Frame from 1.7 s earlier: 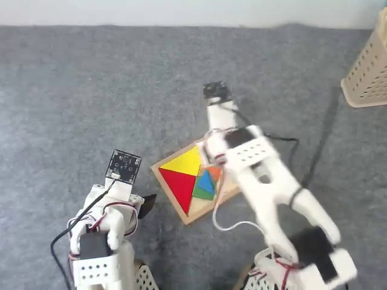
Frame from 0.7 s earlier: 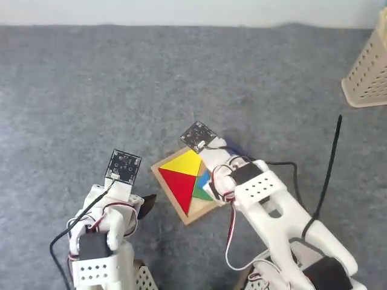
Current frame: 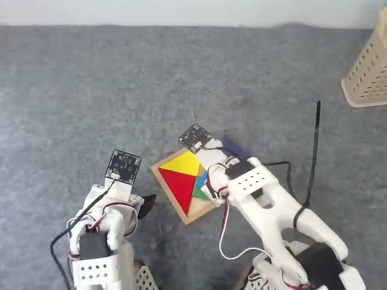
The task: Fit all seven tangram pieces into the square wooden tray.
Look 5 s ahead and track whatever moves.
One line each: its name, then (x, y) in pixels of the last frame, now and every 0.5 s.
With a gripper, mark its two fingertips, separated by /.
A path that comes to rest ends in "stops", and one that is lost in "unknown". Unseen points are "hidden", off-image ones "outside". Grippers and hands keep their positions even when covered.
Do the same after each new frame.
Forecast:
small blue triangle: (206, 182) hidden hidden hidden hidden (200, 190) (199, 191) hidden hidden hidden (197, 204)
right gripper: (221, 184)/(217, 188) (213, 183)/(209, 187) (208, 179)/(204, 183) (210, 173)/(205, 176) (215, 171)/(210, 175) (220, 170)/(215, 173) (213, 178)/(208, 181) (207, 185)/(202, 189) (205, 189)/(201, 193) (203, 192)/(199, 196) (209, 184)/(204, 188)

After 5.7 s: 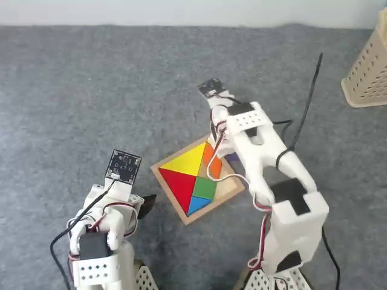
purple triangle: (234, 151) (246, 158) (253, 163) (254, 167) (255, 171) (255, 172) (255, 169) (255, 166) (264, 163) (270, 162) (268, 162)
right gripper: (235, 149)/(230, 151) (249, 147)/(243, 148) (258, 149)/(253, 149) (260, 156)/(255, 156) (263, 163)/(257, 162) (265, 167)/(259, 164) (266, 165)/(259, 161) (267, 163)/(260, 158) (276, 161)/(269, 155) (284, 159)/(276, 153) (283, 159)/(275, 152)

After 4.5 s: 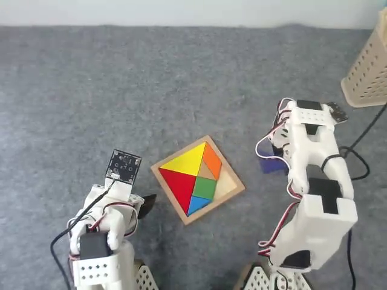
purple triangle: (270, 162) (268, 162) (268, 162) (268, 162) (265, 163) (262, 168) (260, 171) (260, 171) (260, 171) (258, 173) (256, 172)
right gripper: (284, 159)/(276, 153) (283, 159)/(275, 152) (283, 159)/(275, 152) (282, 159)/(275, 153) (280, 158)/(272, 152) (281, 154)/(270, 151) (280, 155)/(266, 153) (274, 161)/(258, 160) (268, 167)/(250, 167) (268, 173)/(250, 169) (265, 171)/(249, 167)

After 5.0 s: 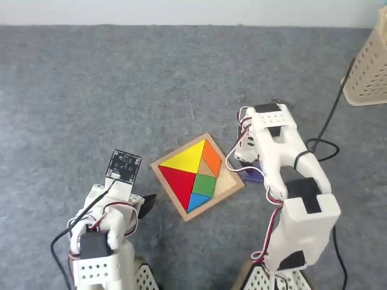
purple triangle: (256, 172) (261, 172) (260, 171) (255, 168) (255, 167) (262, 166) hidden (220, 173) hidden hidden hidden
right gripper: (265, 171)/(249, 167) (278, 169)/(261, 167) (275, 170)/(258, 163) (268, 171)/(255, 163) (267, 169)/(255, 161) (268, 166)/(258, 161) (261, 162)/(252, 160) (227, 169)/(218, 171) (228, 171)/(218, 173) (228, 172)/(218, 174) (234, 172)/(224, 173)

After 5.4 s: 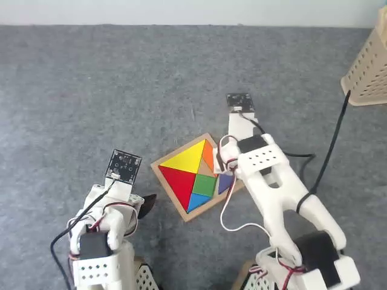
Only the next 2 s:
right gripper: (239, 171)/(230, 172) (236, 176)/(229, 177) (234, 177)/(228, 178) (245, 173)/(239, 174) (254, 169)/(247, 170)

